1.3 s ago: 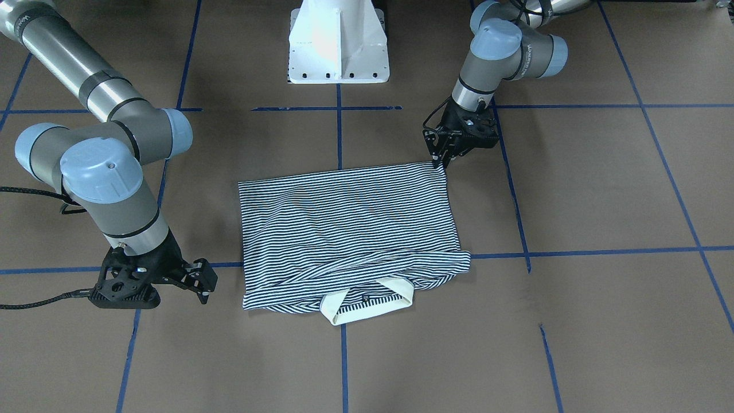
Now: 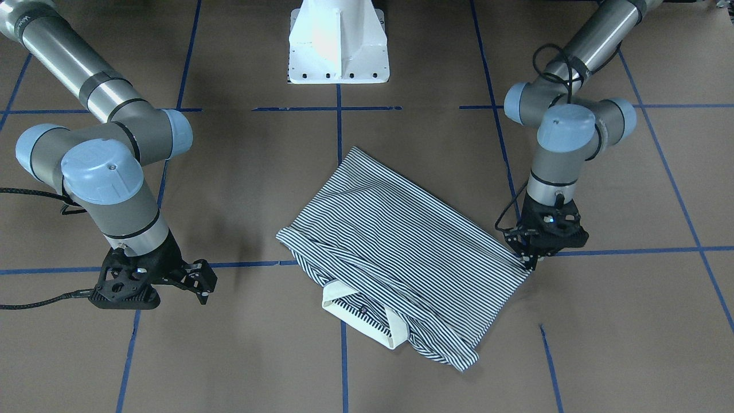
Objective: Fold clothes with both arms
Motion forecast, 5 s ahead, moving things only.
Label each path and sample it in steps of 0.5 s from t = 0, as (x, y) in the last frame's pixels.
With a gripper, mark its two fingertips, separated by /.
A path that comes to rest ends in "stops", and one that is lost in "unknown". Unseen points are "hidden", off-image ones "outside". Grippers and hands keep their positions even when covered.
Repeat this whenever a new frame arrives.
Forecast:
striped shirt: (399, 260) (412, 275) (424, 290) (436, 304) (436, 304) (436, 304) (436, 304) (416, 295) (381, 278) (361, 268) (354, 263)
robot's left gripper: (528, 268)/(527, 268) (562, 355)/(560, 355) (594, 366)/(557, 364) (602, 365)/(550, 357) (602, 362)/(550, 353) (603, 360)/(551, 351) (603, 360)/(551, 351) (603, 354)/(551, 345) (600, 352)/(548, 343) (596, 351)/(544, 340) (593, 349)/(542, 339)
robot's right gripper: (204, 300)/(156, 299) (202, 301)/(153, 300) (227, 303)/(180, 299) (321, 304)/(286, 294) (366, 300)/(339, 290) (364, 300)/(340, 292) (355, 299)/(347, 296) (346, 289)/(344, 288) (298, 253)/(296, 252) (266, 228)/(264, 228) (262, 224)/(242, 221)

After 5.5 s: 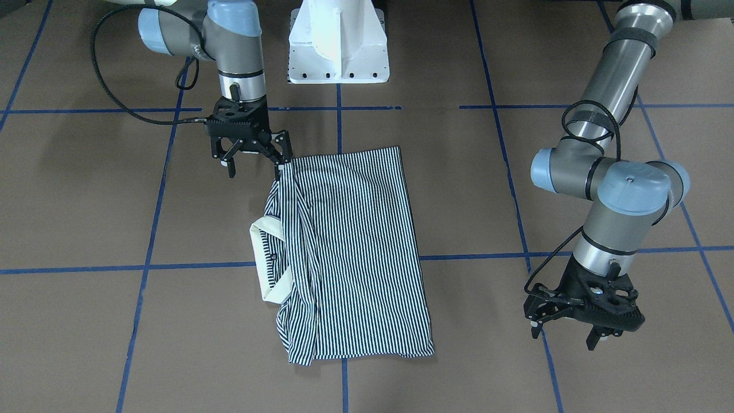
robot's left gripper: (587, 347)/(536, 336) (583, 345)/(532, 334) (581, 345)/(530, 333) (581, 345)/(530, 333) (581, 344)/(530, 332) (581, 344)/(530, 331) (581, 344)/(530, 331) (579, 343)/(529, 331) (578, 343)/(527, 330) (578, 341)/(527, 328) (560, 314)/(513, 302)
robot's right gripper: (276, 181)/(235, 178) (304, 162)/(268, 164) (309, 148)/(273, 158) (306, 144)/(281, 154) (298, 153)/(279, 162) (291, 158)/(276, 165) (282, 163)/(279, 164) (258, 172)/(258, 172) (250, 165)/(249, 165) (268, 150)/(251, 154) (264, 154)/(233, 160)

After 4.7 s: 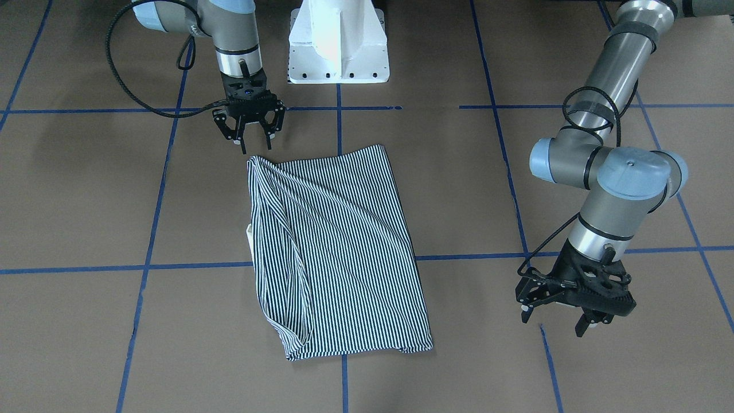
robot's left gripper: (575, 334)/(525, 320) (539, 296)/(495, 284) (457, 210)/(420, 199) (409, 165)/(377, 162) (398, 161)/(376, 160) (394, 160)/(374, 159) (390, 157)/(371, 156) (388, 156)/(372, 155) (388, 158)/(375, 157) (383, 157)/(383, 157) (399, 158)/(399, 157)
robot's right gripper: (268, 148)/(246, 153) (262, 156)/(227, 163) (261, 156)/(221, 164) (256, 162)/(216, 169) (255, 163)/(216, 169) (254, 164)/(215, 170) stops

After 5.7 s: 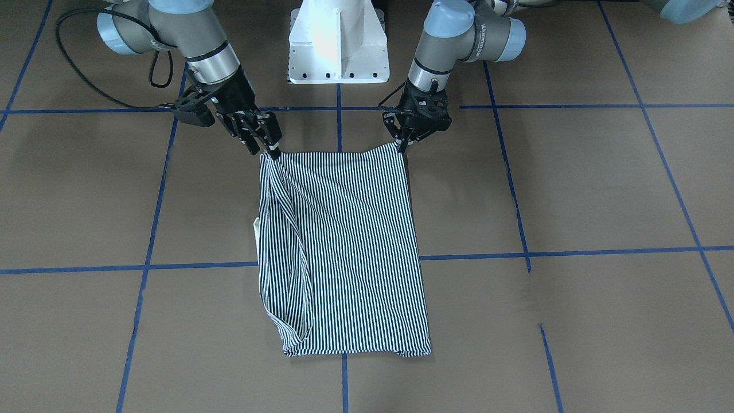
striped shirt: (342, 255) (342, 255) (342, 255) (342, 255) (342, 255) (342, 255) (342, 255) (341, 253) (342, 240) (345, 212) (349, 186)
robot's left gripper: (399, 152)/(399, 152) (397, 151)/(397, 151) (396, 150)/(396, 150) (396, 150)/(396, 150) (396, 150)/(396, 150) (396, 150)/(396, 150) (396, 150)/(395, 150) (395, 149)/(395, 149) (395, 148)/(395, 148) (391, 135)/(391, 135) (399, 79)/(398, 79)
robot's right gripper: (278, 158)/(257, 153) (298, 151)/(279, 141) (310, 165)/(290, 153) (304, 172)/(284, 160) (301, 175)/(281, 163) (302, 172)/(281, 160) (302, 173)/(282, 160) (302, 173)/(283, 162) (294, 169)/(293, 168) (301, 158)/(299, 158) (296, 109)/(295, 108)

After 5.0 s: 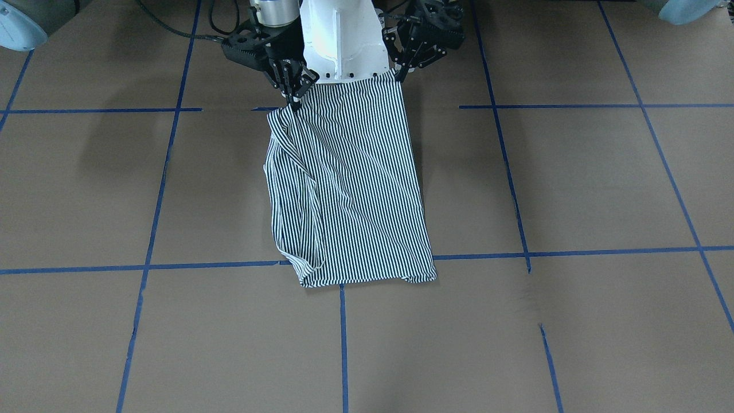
striped shirt: (349, 186) (351, 194) (354, 202) (354, 207) (354, 213) (354, 218) stops
robot's left gripper: (398, 82)/(397, 82) (402, 83)/(402, 83) (410, 128)/(409, 128) (413, 181)/(413, 181) (420, 216)/(419, 216) (422, 224)/(420, 224) (467, 240)/(442, 235) (520, 250)/(474, 236) stops
robot's right gripper: (297, 111)/(295, 110) (298, 115)/(297, 114) (312, 165)/(310, 165) (324, 219)/(323, 218) (318, 233)/(316, 232) (317, 234)/(315, 233) (343, 232)/(312, 223) (369, 199)/(327, 198) (365, 196)/(326, 198) (352, 222)/(312, 223) (347, 278)/(303, 277)

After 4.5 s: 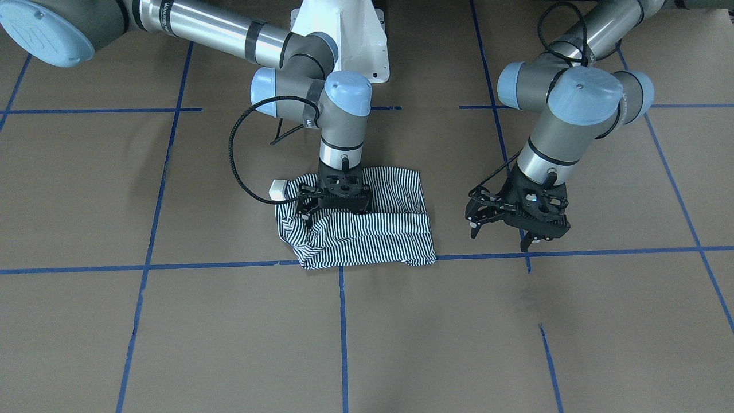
robot's left gripper: (520, 248)/(474, 236) (520, 248)/(474, 236) (497, 241)/(453, 232) (479, 236)/(437, 228) (479, 236)/(437, 227) (479, 236)/(436, 227) (478, 236)/(435, 228) (463, 238)/(421, 232) (441, 240)/(401, 236) (451, 253)/(411, 249) (491, 271)/(449, 266)
robot's right gripper: (352, 225)/(312, 225) (346, 281)/(301, 280) (324, 313)/(273, 313) (338, 271)/(289, 274) (343, 243)/(300, 245) (320, 244)/(279, 247) (273, 284)/(226, 291) (269, 303)/(217, 314) stops

